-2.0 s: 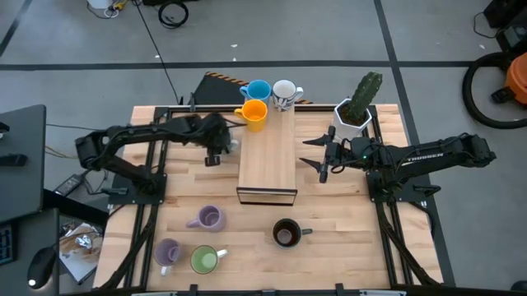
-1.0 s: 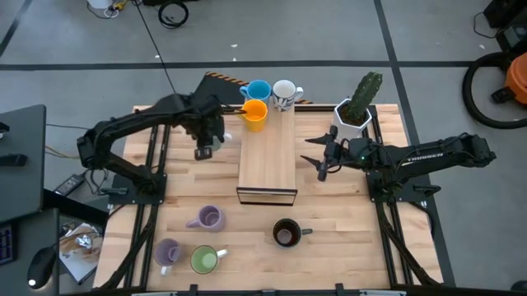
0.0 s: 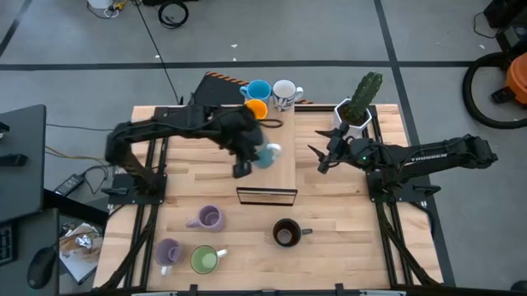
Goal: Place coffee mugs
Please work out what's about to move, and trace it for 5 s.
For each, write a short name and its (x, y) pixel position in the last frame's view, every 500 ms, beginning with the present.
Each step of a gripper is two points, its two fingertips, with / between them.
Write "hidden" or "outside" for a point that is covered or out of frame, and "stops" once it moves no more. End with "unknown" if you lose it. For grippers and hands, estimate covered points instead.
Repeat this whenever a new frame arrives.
teal mug with white handle: (263, 155) (283, 138) (285, 134) (283, 135) (285, 134) (286, 134) (286, 133) (285, 132) (285, 127) (285, 122) (285, 118)
robot's left gripper: (260, 156)/(260, 157) (282, 134)/(282, 136) (285, 139)/(285, 140) (282, 139)/(282, 140) (283, 139)/(283, 140) (286, 139)/(286, 141) (286, 139)/(286, 140) (286, 138)/(286, 144) (285, 127)/(285, 136) (278, 130)/(277, 137) (278, 134)/(278, 140)
robot's right gripper: (308, 145)/(315, 131) (315, 138)/(324, 126) (316, 137)/(324, 127) (307, 150)/(312, 137) (302, 141)/(307, 127) (297, 136)/(299, 126) (296, 132)/(297, 128) (296, 133)/(297, 129) (297, 129)/(298, 126) (296, 123)/(297, 120) (297, 119)/(298, 116)

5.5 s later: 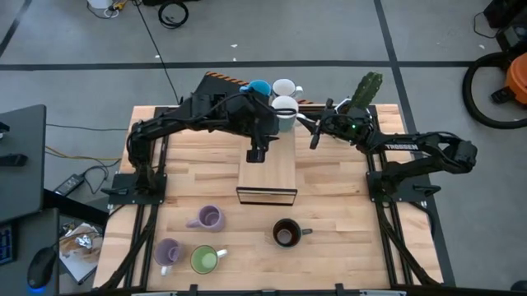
robot's left gripper: (278, 130)/(278, 137) (276, 130)/(276, 137) (271, 129)/(271, 136) (271, 133)/(271, 140) (249, 139)/(250, 145) (226, 156)/(227, 162) (214, 190)/(216, 195) (197, 210)/(200, 214) (185, 219)/(191, 226) (189, 214)/(194, 224) (194, 218)/(198, 227)
robot's right gripper: (297, 117)/(299, 113) (297, 116)/(299, 112) (297, 119)/(299, 112) (300, 120)/(304, 108) (310, 118)/(315, 105) (315, 131)/(318, 116) (313, 146)/(313, 130) (304, 151)/(306, 135) (301, 149)/(303, 133) (300, 150)/(302, 134) (301, 153)/(301, 137)

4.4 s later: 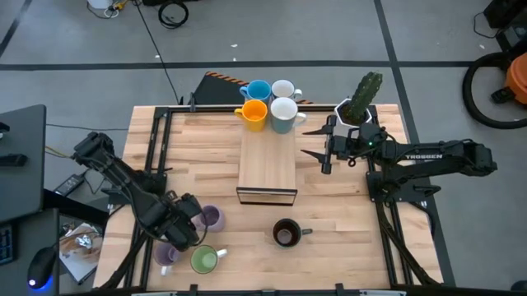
solid lavender mug: (210, 219) (210, 219) (210, 219) (212, 216) (213, 215) (214, 214) (214, 213) (213, 211) (211, 201) (216, 185) (225, 170)
robot's left gripper: (187, 214)/(193, 225) (194, 217)/(198, 226) (197, 220)/(201, 228) (201, 216)/(205, 223) (201, 216)/(205, 223) (202, 217)/(203, 220) (202, 214)/(203, 215) (201, 211)/(201, 213) (201, 199)/(201, 201) (199, 180)/(199, 182) (203, 159)/(203, 161)

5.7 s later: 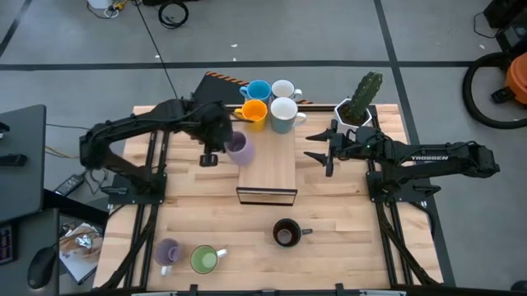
solid lavender mug: (238, 148) (245, 145) (251, 141) (252, 140) stops
robot's left gripper: (225, 145)/(225, 147) (236, 140)/(235, 142) (239, 137)/(239, 139) (238, 129)/(237, 135) (237, 127)/(236, 134) (243, 128)/(243, 137) (242, 122)/(241, 133) (240, 121)/(240, 131) (245, 101)/(246, 113) (236, 119)/(238, 130) (230, 128)/(232, 138)

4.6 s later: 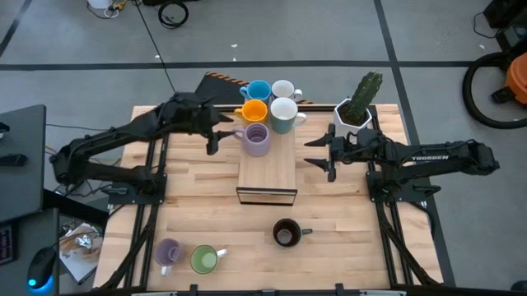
robot's left gripper: (234, 121)/(235, 132) (230, 129)/(232, 139) (227, 135)/(230, 144) (231, 148)/(232, 158) (230, 147)/(232, 156) (230, 145)/(232, 154) (229, 142)/(232, 151) (230, 145)/(232, 155) (231, 152)/(232, 161) stops
robot's right gripper: (304, 159)/(304, 145) (304, 160)/(305, 146) (300, 177)/(300, 163) (295, 193)/(295, 178) (303, 205)/(304, 190) (310, 219)/(309, 206) (307, 237)/(306, 225) (305, 237)/(305, 228) (305, 233)/(305, 230) (303, 231)/(302, 228) (301, 228)/(300, 224)

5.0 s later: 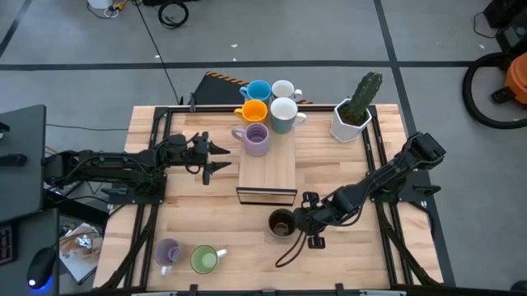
dark gray mug: (283, 224) (281, 221) (282, 210) (285, 196) (289, 182) (292, 166) (291, 157) (290, 148) (287, 141) stops
robot's right gripper: (301, 228)/(300, 224) (296, 224)/(295, 221) (298, 214)/(297, 211) (299, 201)/(299, 198) (303, 187)/(303, 184) (307, 171)/(307, 167) (307, 158)/(307, 155) (305, 150)/(305, 147) (303, 146)/(303, 144) (302, 145)/(303, 139) (300, 143)/(301, 137)

